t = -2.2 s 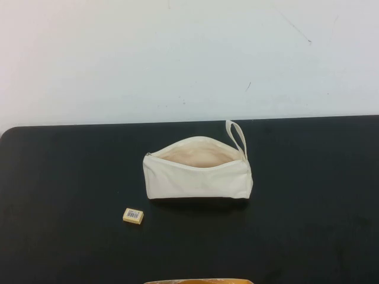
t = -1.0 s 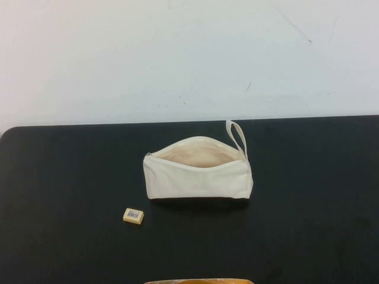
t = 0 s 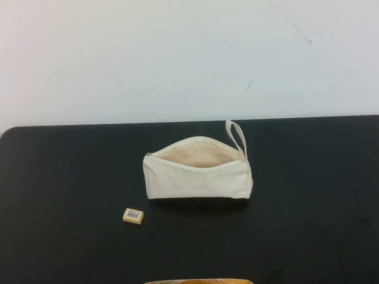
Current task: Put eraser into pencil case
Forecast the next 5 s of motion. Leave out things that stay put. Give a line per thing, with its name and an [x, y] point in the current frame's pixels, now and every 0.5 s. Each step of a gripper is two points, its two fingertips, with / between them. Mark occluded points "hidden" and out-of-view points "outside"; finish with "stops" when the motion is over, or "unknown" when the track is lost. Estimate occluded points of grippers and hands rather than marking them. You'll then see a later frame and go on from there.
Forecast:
small yellow eraser: [133, 216] [133, 216] [133, 216] [133, 216] [133, 216] [133, 216] [132, 216] [129, 217] [142, 196] [165, 162] [189, 127]
robot's left gripper: outside outside outside [49, 238]/[49, 238] [123, 214]/[123, 214] [115, 211]/[137, 218] [119, 216]/[141, 223] [125, 215]/[139, 220] [109, 207]/[123, 214] [178, 112]/[192, 114] [185, 128]/[200, 131]

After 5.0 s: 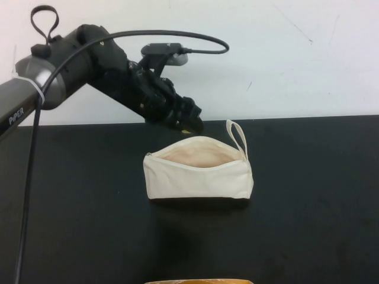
robot's left gripper: [185, 128]/[200, 131] [179, 133]/[196, 137] [187, 116]/[188, 117] outside outside [35, 212]/[35, 212] outside outside outside outside outside

